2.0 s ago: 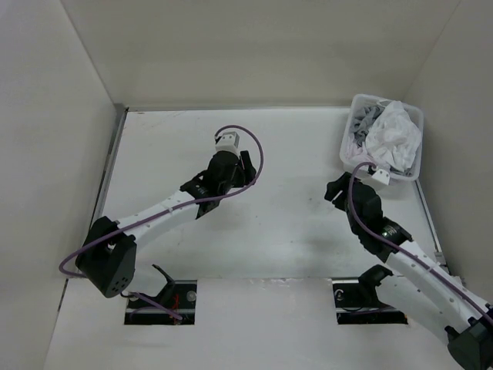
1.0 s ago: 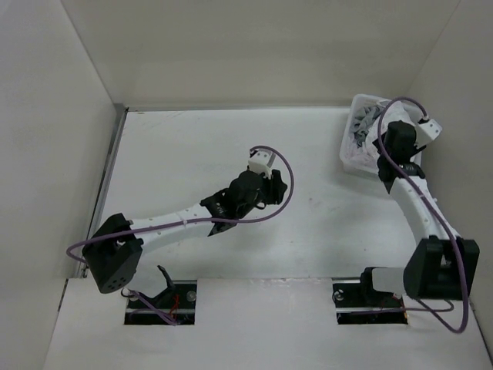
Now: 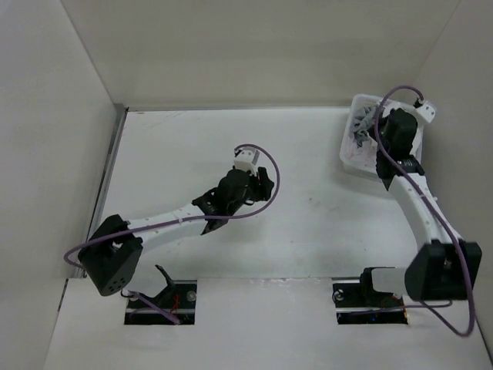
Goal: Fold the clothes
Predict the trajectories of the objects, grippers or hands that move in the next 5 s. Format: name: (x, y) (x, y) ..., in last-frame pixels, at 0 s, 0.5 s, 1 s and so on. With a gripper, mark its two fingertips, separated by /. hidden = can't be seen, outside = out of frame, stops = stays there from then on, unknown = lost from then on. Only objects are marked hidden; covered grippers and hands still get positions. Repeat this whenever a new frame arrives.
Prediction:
white camisole: (395, 135) (293, 131) (263, 183) (264, 176) (266, 178) (266, 181) (265, 183) (267, 200) (249, 221) (239, 195) (235, 183)
robot's left gripper: (260, 180)/(273, 182) (205, 157)/(218, 152) (179, 169)/(190, 161) (209, 202)/(221, 197) (225, 213)/(237, 213) (229, 213)/(232, 213) (224, 185)/(226, 184) (175, 127)/(177, 127) (202, 132)/(204, 131) (198, 113)/(212, 105) (200, 192)/(207, 189)
robot's right gripper: (379, 119)/(379, 119) (348, 46)/(348, 46) (263, 135)/(263, 135) (283, 148)/(285, 149) (291, 210)/(302, 213) (289, 219)/(292, 219) (296, 196)/(296, 196) (349, 137)/(349, 137) (298, 138)/(298, 138) (284, 106)/(295, 111) (278, 188)/(286, 188)

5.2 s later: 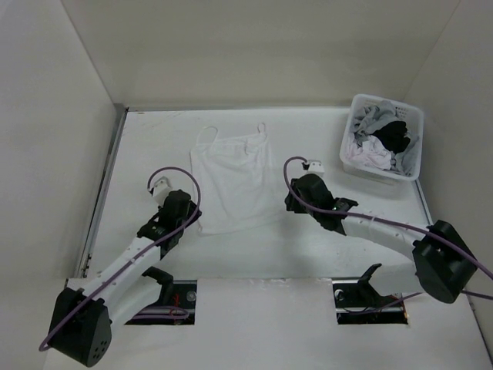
robot's left gripper: (188, 212)/(196, 206) (191, 221)/(200, 216) (190, 223)/(199, 218) (193, 227)/(203, 222) (200, 227)/(207, 223) (195, 233)/(201, 229) (191, 232)/(198, 226) (197, 231)/(202, 227) (196, 234)/(199, 231) (200, 231)/(204, 228) (196, 232)/(198, 231)
robot's right gripper: (285, 200)/(293, 200) (281, 214)/(290, 213) (282, 212)/(292, 211) (289, 210)/(289, 210) (295, 203)/(295, 203) (291, 203)/(295, 204) (291, 209)/(298, 210) (292, 211)/(299, 212) stops

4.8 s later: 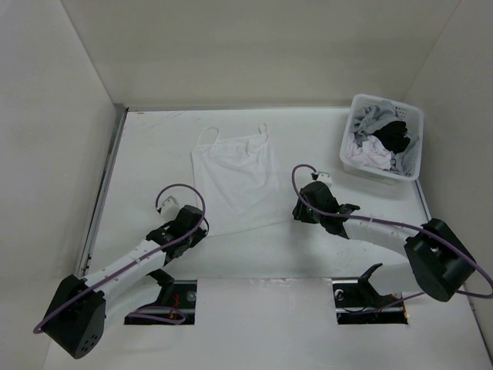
white camisole: (238, 185) (235, 189) (236, 190) (237, 190) (241, 190) (248, 185) (248, 147) (248, 125) (248, 205) (248, 226) (255, 204)
robot's left gripper: (200, 232)/(201, 230) (194, 234)/(196, 233) (194, 227)/(195, 226) (194, 227)/(196, 226) (189, 169)/(191, 167) (173, 130)/(175, 129) (187, 102)/(189, 100) (191, 118)/(193, 117) (191, 215)/(193, 213) (197, 201)/(199, 199) (206, 166)/(208, 164)
robot's right gripper: (293, 211)/(300, 213) (289, 214)/(293, 214) (288, 211)/(295, 212) (290, 221)/(291, 222) (303, 183)/(303, 183) (321, 145)/(321, 145) (295, 100)/(295, 100) (306, 119)/(306, 119) (296, 239)/(296, 239) (297, 212)/(297, 212) (307, 188)/(307, 188)

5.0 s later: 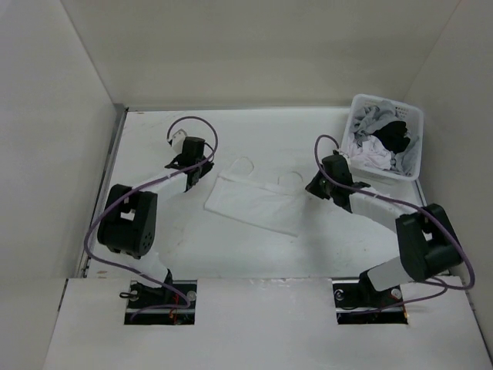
white camisole: (256, 203) (257, 200) (259, 200) (259, 200) (259, 201) (254, 191) (248, 178) (243, 165) (244, 196) (243, 217) (242, 204)
robot's left gripper: (206, 166)/(208, 164) (211, 176)/(218, 172) (200, 209)/(210, 204) (206, 210)/(212, 207) (208, 210)/(210, 209) (196, 186)/(198, 185) (187, 159)/(189, 158) (190, 144)/(192, 142) (178, 172)/(180, 171) (198, 192)/(199, 191) (194, 182)/(195, 181)
robot's right gripper: (307, 187)/(307, 187) (307, 177)/(318, 183) (300, 220)/(310, 223) (302, 224)/(308, 226) (301, 224)/(301, 224) (306, 197)/(306, 197) (298, 178)/(298, 178) (301, 149)/(301, 149) (307, 185)/(307, 185) (290, 191)/(290, 191) (294, 191)/(294, 191)

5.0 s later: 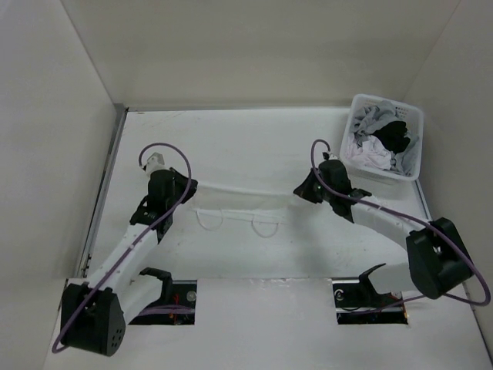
white camisole: (242, 203) (238, 210) (233, 212) (233, 212) (243, 216) (233, 213) (223, 211) (222, 211) (223, 211) (215, 195) (202, 166)
robot's left gripper: (194, 182)/(195, 181) (186, 211)/(187, 209) (176, 209)/(183, 200) (214, 204)/(223, 199) (220, 196)/(229, 192) (206, 185)/(215, 180) (183, 181)/(191, 174) (209, 193)/(217, 189) (201, 226)/(214, 216) (214, 216)/(221, 209) (208, 171)/(209, 169)
robot's right gripper: (294, 191)/(294, 191) (287, 218)/(287, 218) (277, 231)/(288, 233) (272, 217)/(278, 219) (284, 220)/(284, 220) (255, 201)/(255, 201) (209, 201)/(219, 201) (236, 200)/(236, 200) (263, 220)/(277, 219) stops

